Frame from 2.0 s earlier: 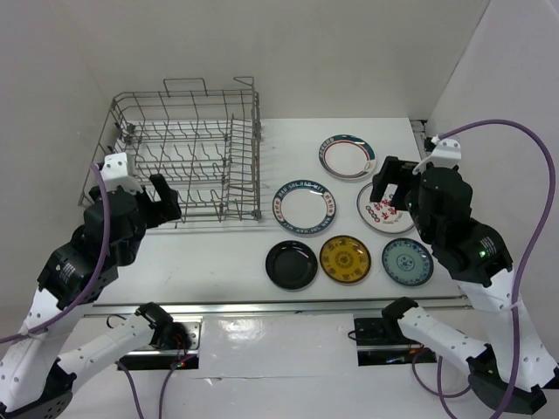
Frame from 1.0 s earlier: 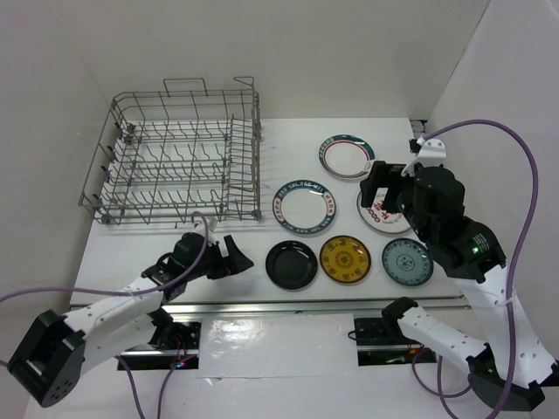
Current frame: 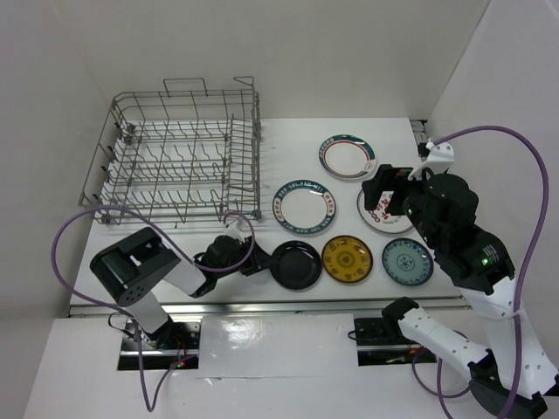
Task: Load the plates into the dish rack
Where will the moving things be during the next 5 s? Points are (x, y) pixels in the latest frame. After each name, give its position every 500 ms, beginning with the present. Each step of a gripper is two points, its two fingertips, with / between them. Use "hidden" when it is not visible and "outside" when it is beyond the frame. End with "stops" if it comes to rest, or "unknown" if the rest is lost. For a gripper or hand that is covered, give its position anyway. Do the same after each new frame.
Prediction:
black plate: (296, 264) (296, 259) (286, 228) (190, 130) (179, 149) (190, 154) (198, 163) (205, 174) (205, 181) stops
robot's left gripper: (272, 262)/(276, 260) (271, 265)/(272, 264) (259, 222)/(260, 222) (155, 131)/(157, 130) (154, 150)/(156, 150) (172, 145)/(174, 144) (181, 155)/(182, 155) (185, 162)/(192, 162) (176, 162)/(207, 164) (199, 175)/(224, 175) (265, 263)/(283, 262)
robot's right gripper: (362, 180)/(399, 180) (362, 180)/(398, 180) (361, 181)/(397, 180) (357, 183)/(392, 181) (352, 187)/(387, 184) stops

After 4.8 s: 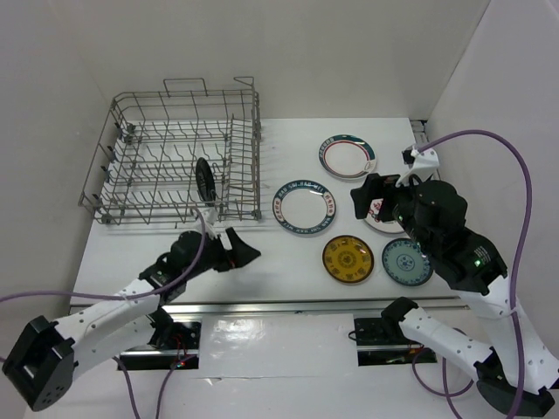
yellow patterned plate: (348, 259) (348, 259) (348, 259) (348, 259) (349, 259) (351, 259) (346, 251) (295, 193) (183, 124) hidden hidden
robot's left gripper: (240, 254)/(259, 250) (279, 270)/(298, 268) (307, 268)/(325, 263) (319, 263)/(337, 258) (323, 262)/(337, 255) (325, 261)/(331, 258) (325, 259)/(327, 259) (305, 193)/(308, 193) (151, 131)/(154, 130) (137, 150)/(140, 149) (151, 158)/(154, 158)

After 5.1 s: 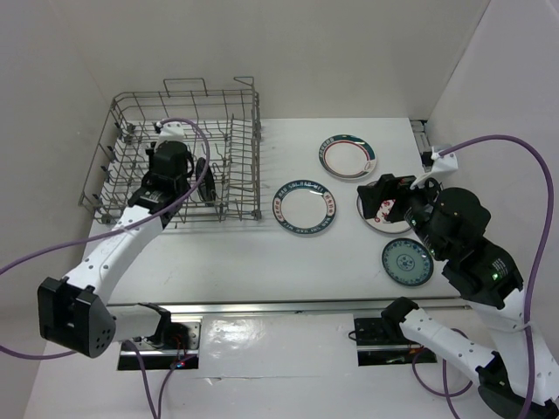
robot's left gripper: (154, 161)/(157, 161) (161, 166)/(163, 166) (159, 170)/(175, 170) (144, 161)/(182, 152) (250, 259)/(270, 257) (312, 259)/(333, 260) (342, 257)/(362, 257) (364, 252)/(383, 251) (377, 251)/(394, 249) stops
robot's right gripper: (357, 184)/(392, 180) (355, 186)/(391, 181) (355, 186)/(390, 181) (357, 186)/(393, 182) (364, 184)/(400, 182) (381, 171)/(418, 171) (393, 166)/(431, 166) (396, 168)/(434, 167) (392, 170)/(431, 170) stops

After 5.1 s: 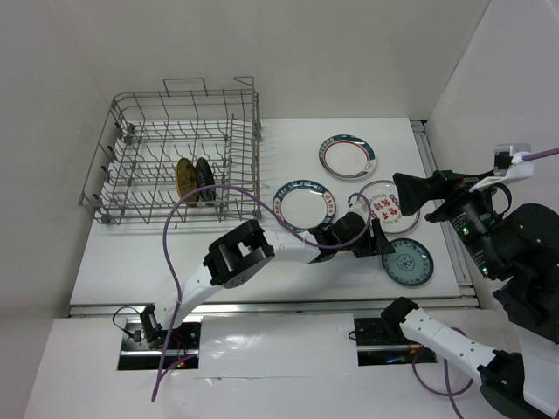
blue-green patterned plate: (407, 262) (407, 262) (399, 264) (350, 199) (192, 84) hidden hidden hidden hidden hidden (168, 182)
robot's left gripper: (376, 251)/(392, 249) (380, 252)/(388, 251) (376, 254)/(376, 254) (334, 194)/(335, 194) (150, 96)/(151, 95) (124, 132)/(125, 132) (125, 144)/(126, 144) (135, 162)/(136, 162) (144, 166)/(145, 166) (136, 169)/(160, 167) (119, 146)/(155, 135)
robot's right gripper: (392, 169)/(430, 167) (397, 170)/(435, 168) (400, 170)/(438, 168) (403, 170)/(441, 169) (388, 179)/(425, 176) (362, 185)/(396, 180) (358, 188)/(392, 182) (361, 190)/(395, 183) (364, 191)/(398, 183) (365, 190)/(399, 183) (334, 201)/(364, 199)

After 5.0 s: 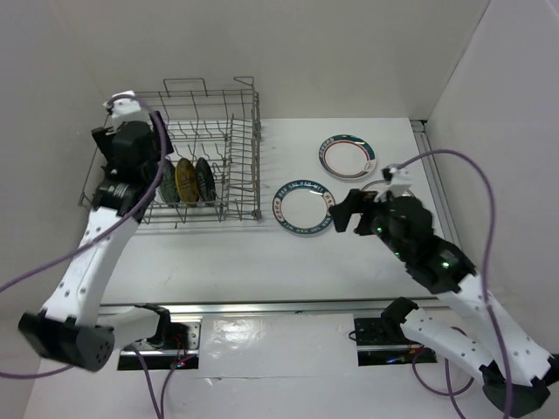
white plate with lettered green rim: (304, 207) (304, 207) (304, 207) (304, 207) (300, 203) (305, 191) (312, 183) (285, 205) (273, 194) (243, 141) (183, 69)
robot's left gripper: (118, 144)/(155, 133) (176, 167)/(206, 174) (181, 182)/(207, 197) (182, 191)/(208, 205) (179, 190)/(206, 204) (183, 192)/(209, 205) (212, 191)/(232, 201) (235, 196)/(252, 206) (243, 199)/(249, 202) (229, 176)/(231, 176) (163, 80)/(165, 79)
robot's right gripper: (329, 206)/(359, 205) (315, 227)/(341, 232) (313, 226)/(338, 236) (316, 211)/(333, 223) (326, 214)/(327, 215) (341, 206)/(341, 206) (346, 183)/(346, 183) (318, 193)/(318, 193) (313, 192)/(313, 192) (313, 190)/(332, 181) (326, 197)/(348, 189)

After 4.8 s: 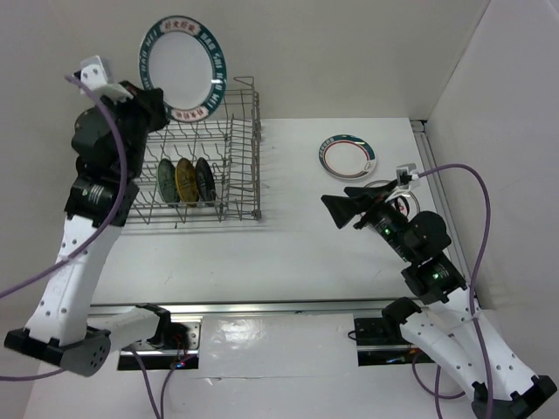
white plate with lettered green rim: (183, 69) hidden hidden hidden (209, 130) stops
robot's left gripper: (160, 89)/(162, 89) (178, 96)/(180, 96) (185, 105)/(187, 105) (197, 120)/(202, 120) (190, 122)/(215, 120) (262, 145)/(295, 154) (293, 183)/(319, 202) (288, 186)/(313, 206) (290, 189)/(314, 209) (289, 188)/(313, 209) (287, 184)/(313, 202)
robot's right gripper: (322, 194)/(343, 186) (331, 203)/(354, 197) (333, 210)/(358, 203) (334, 210)/(358, 204) (350, 201)/(377, 208) (376, 226)/(391, 253) (378, 235)/(389, 261) (388, 225)/(394, 250) (396, 216)/(398, 235) (395, 224)/(395, 224) (402, 221)/(402, 222)

